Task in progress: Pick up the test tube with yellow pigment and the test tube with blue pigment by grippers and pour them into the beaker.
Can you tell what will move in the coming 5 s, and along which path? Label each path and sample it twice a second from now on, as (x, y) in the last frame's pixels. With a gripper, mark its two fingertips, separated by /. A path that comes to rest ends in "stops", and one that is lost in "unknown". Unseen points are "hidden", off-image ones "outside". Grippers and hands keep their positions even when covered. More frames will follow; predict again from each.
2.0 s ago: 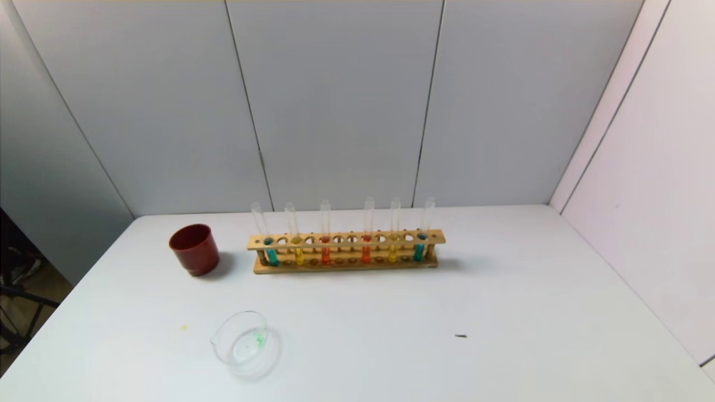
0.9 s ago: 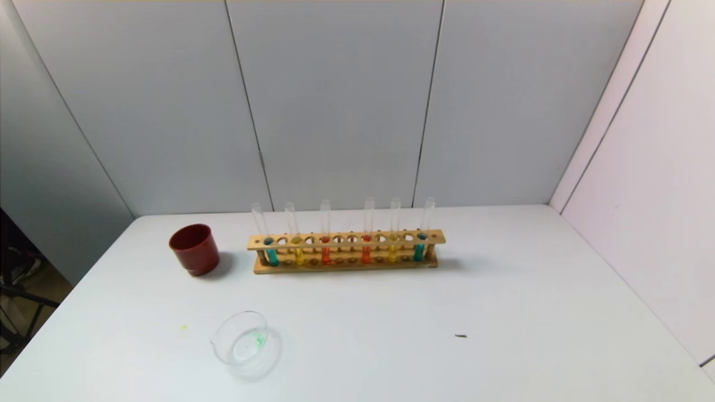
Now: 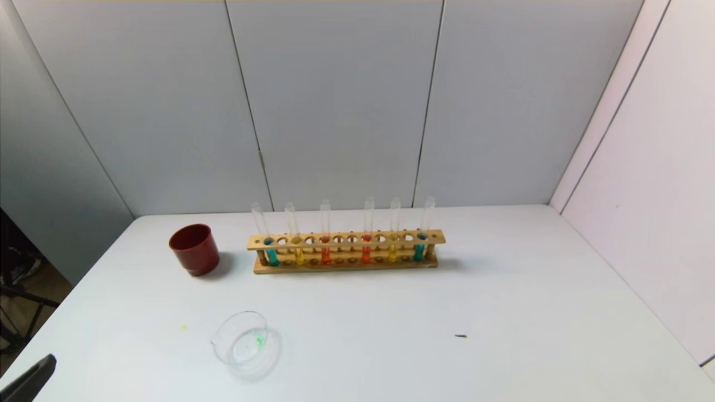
test tube with blue pigment: (265, 234) (265, 234) (265, 234) (265, 234) (265, 234) (265, 234) (265, 234) (265, 234) (263, 227) (259, 213) (255, 193)
robot's left gripper: outside/(48, 363) (65, 243)/(131, 263) (155, 199)/(209, 212) (199, 200)/(246, 209) (224, 212)/(266, 221) (236, 214)/(277, 222) (244, 217)/(277, 224) (258, 219)/(265, 221) (259, 215)/(266, 217) (259, 201)/(266, 203) (254, 175)/(261, 177)

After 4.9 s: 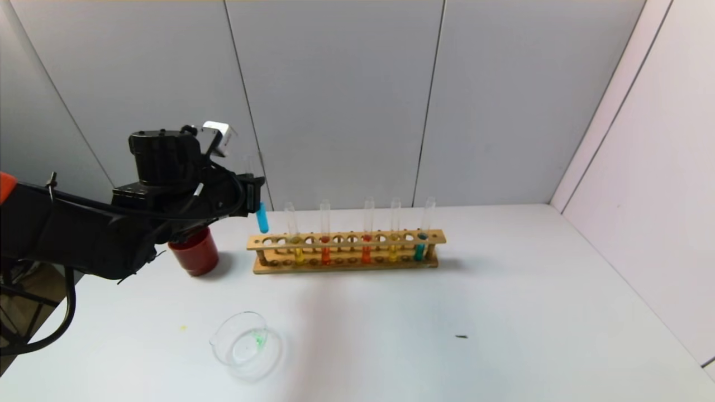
test tube with blue pigment: (256, 195) (245, 183) (191, 231) (179, 271) (167, 312) (158, 347) (158, 364) (152, 371) (151, 371) (153, 361) (156, 355)
robot's left gripper: (255, 181)/(262, 182) (248, 164)/(255, 166) (202, 206)/(210, 211) (162, 256)/(170, 263) (176, 292)/(182, 300) (188, 318)/(194, 326) (189, 338)/(194, 346) (181, 349)/(184, 358) (182, 350)/(185, 360) (185, 343)/(187, 352) (187, 340)/(189, 350)

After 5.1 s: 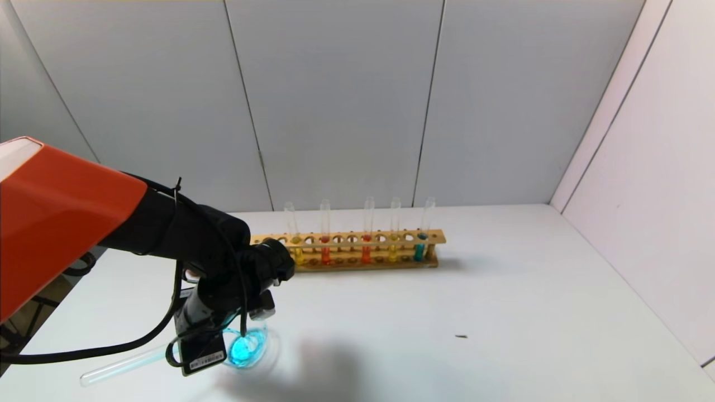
test tube with blue pigment: (156, 354) (156, 344) (156, 336) (161, 339) (163, 341) (157, 330) (149, 314) (141, 298) (154, 258) (168, 215) (184, 191)
robot's left gripper: (188, 340)/(190, 349) (191, 334)/(192, 344) (188, 328)/(188, 338) (191, 332)/(191, 342) (192, 336)/(192, 346) (188, 332)/(188, 343) (186, 313)/(190, 322) (164, 273)/(172, 280) (159, 228)/(168, 231) (167, 193)/(176, 194) (179, 177)/(187, 176)

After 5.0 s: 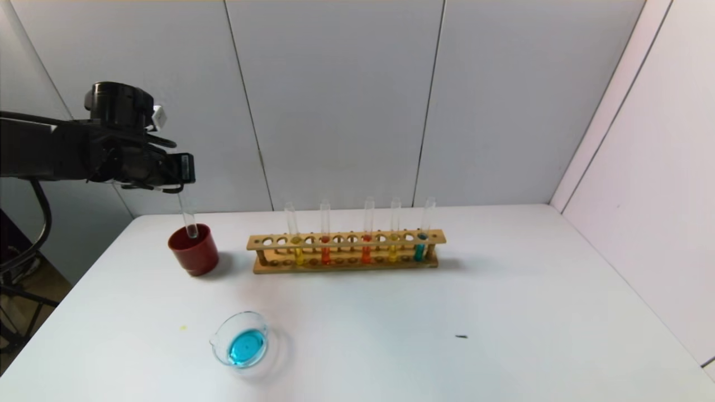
test tube with blue pigment: (184, 191) (181, 199) (183, 214) (186, 224) (189, 230) stops
robot's left gripper: (179, 177)/(187, 176) (179, 186)/(186, 185) (178, 193)/(186, 192) (182, 213)/(190, 212) (183, 224)/(190, 222) (171, 225)/(202, 219) (164, 219)/(212, 212) (180, 213)/(232, 209) (207, 219)/(264, 220) (241, 222)/(293, 224) (265, 224)/(312, 225)

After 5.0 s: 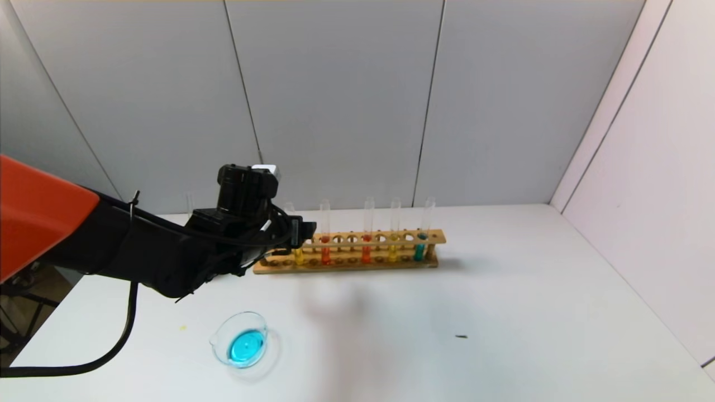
test tube with yellow pigment: (295, 234) (295, 234) (295, 234) (296, 234) (296, 233) (294, 212) (292, 194) (278, 190) (218, 224) (176, 255) (146, 284)
robot's left gripper: (265, 224)/(312, 225) (267, 214)/(311, 215) (273, 217)/(314, 218) (295, 219)/(306, 220) (295, 218)/(302, 219) (293, 204)/(300, 205) (292, 181)/(300, 181) (283, 173)/(291, 174) (231, 196)/(240, 200) (180, 229)/(189, 235) (166, 259)/(173, 266)

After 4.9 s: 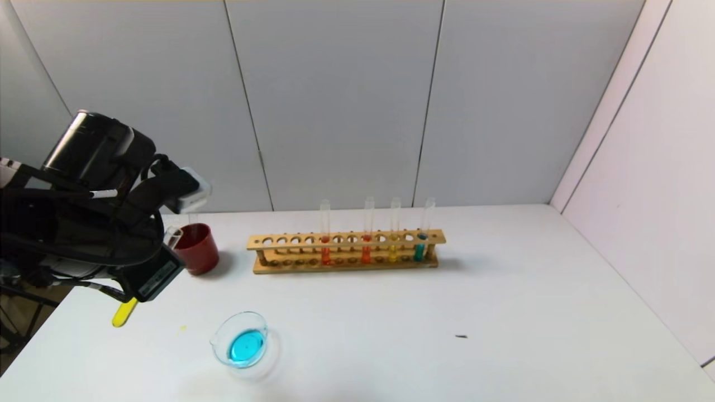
test tube with yellow pigment: (146, 277) (145, 304) (143, 331) (144, 350) (150, 353) (157, 356) (157, 355) (153, 351) (151, 347) (152, 344) (155, 339)
robot's left gripper: (168, 249)/(175, 256) (166, 276)/(172, 284) (170, 304)/(175, 313) (176, 333)/(179, 343) (188, 343)/(191, 352) (192, 341)/(194, 350) (189, 338)/(190, 348) (190, 338)/(191, 348) (184, 337)/(184, 347) stops

